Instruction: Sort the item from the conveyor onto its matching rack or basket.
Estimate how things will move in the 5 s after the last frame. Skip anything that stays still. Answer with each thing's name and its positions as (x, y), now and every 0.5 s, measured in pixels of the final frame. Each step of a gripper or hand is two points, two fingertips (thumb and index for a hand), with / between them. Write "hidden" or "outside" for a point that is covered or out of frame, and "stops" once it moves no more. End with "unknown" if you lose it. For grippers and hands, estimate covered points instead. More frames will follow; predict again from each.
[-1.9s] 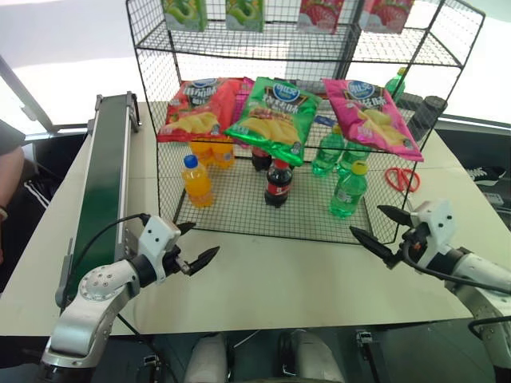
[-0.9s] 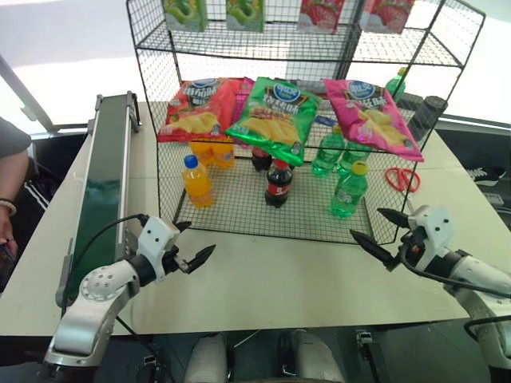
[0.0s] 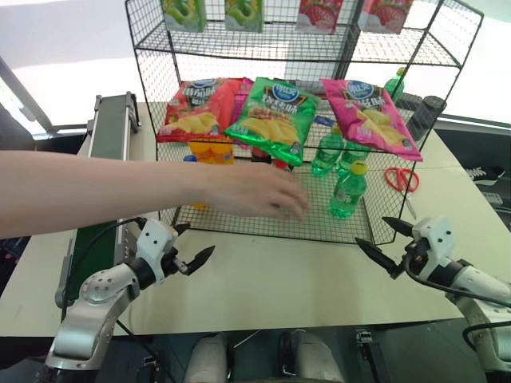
green soda bottle with yellow cap: (348, 191) (348, 191) (285, 167) (72, 107) (60, 79) (98, 84) (102, 93) (99, 101) (96, 111) (93, 124) (90, 137)
left gripper: (190, 223)/(215, 246) (190, 223)/(215, 245) (189, 222)/(214, 243) (174, 220)/(203, 237) (88, 221)/(127, 218) (63, 222)/(104, 210) (61, 226)/(103, 214) (59, 231)/(102, 220) (58, 234)/(102, 224) (56, 235)/(100, 225) (55, 236)/(98, 226)
right gripper: (354, 238)/(382, 218) (350, 234)/(377, 214) (345, 231)/(372, 210) (330, 229)/(355, 208) (311, 225)/(333, 202) (293, 226)/(313, 202) (289, 225)/(310, 201) (288, 222)/(310, 199) (287, 221)/(310, 198) (284, 225)/(305, 201) (280, 228)/(300, 204)
human hand on the right: (289, 217)/(306, 219) (358, 172)/(375, 180) (270, 148)/(290, 140) outside (53, 61)/(65, 56) (81, 66)/(92, 60) outside outside outside outside outside
human hand on the left: outside outside (33, 232)/(14, 259) (15, 248)/(5, 257) (4, 245)/(0, 254) (9, 251)/(2, 259) outside outside outside outside outside

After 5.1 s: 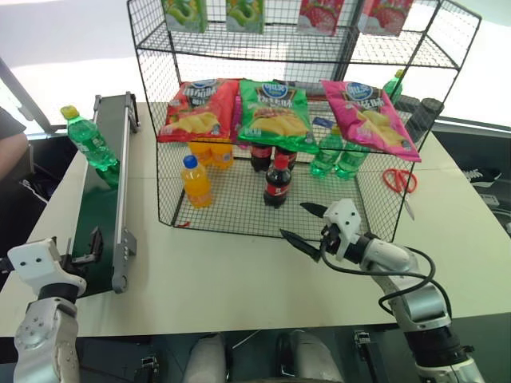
green soda bottle with yellow cap: (89, 140) (86, 156) (82, 173) (77, 192) (71, 209) (94, 217) (166, 213) (237, 210) (267, 210) (293, 192) (339, 196)
left gripper: (54, 236)/(97, 227) (55, 233)/(99, 224) (56, 232)/(100, 224) (55, 229)/(100, 221) (57, 225)/(97, 220) (89, 223)/(120, 223) (160, 218)/(182, 230) (231, 213)/(245, 237) (260, 211)/(272, 239) (232, 223)/(249, 253) (228, 204)/(252, 232)
right gripper: (279, 229)/(299, 204) (269, 239)/(287, 209) (259, 249)/(274, 214) (254, 255)/(267, 218) (254, 255)/(267, 218) (252, 251)/(267, 214) (249, 239)/(268, 203) (246, 228)/(269, 193) (251, 222)/(271, 195) (279, 199)/(299, 179) (325, 192)/(351, 190)

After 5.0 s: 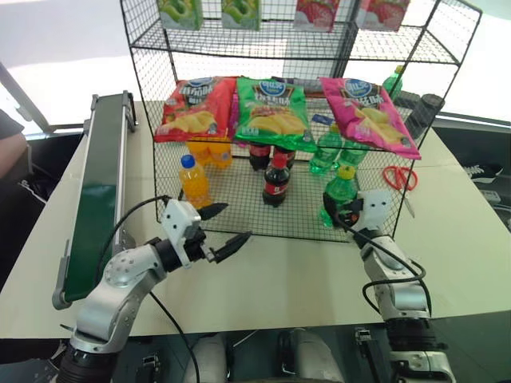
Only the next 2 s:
right gripper: (325, 192)/(351, 190) (328, 183)/(355, 184) (333, 200)/(360, 193) (340, 223)/(367, 205) (355, 232)/(382, 208)

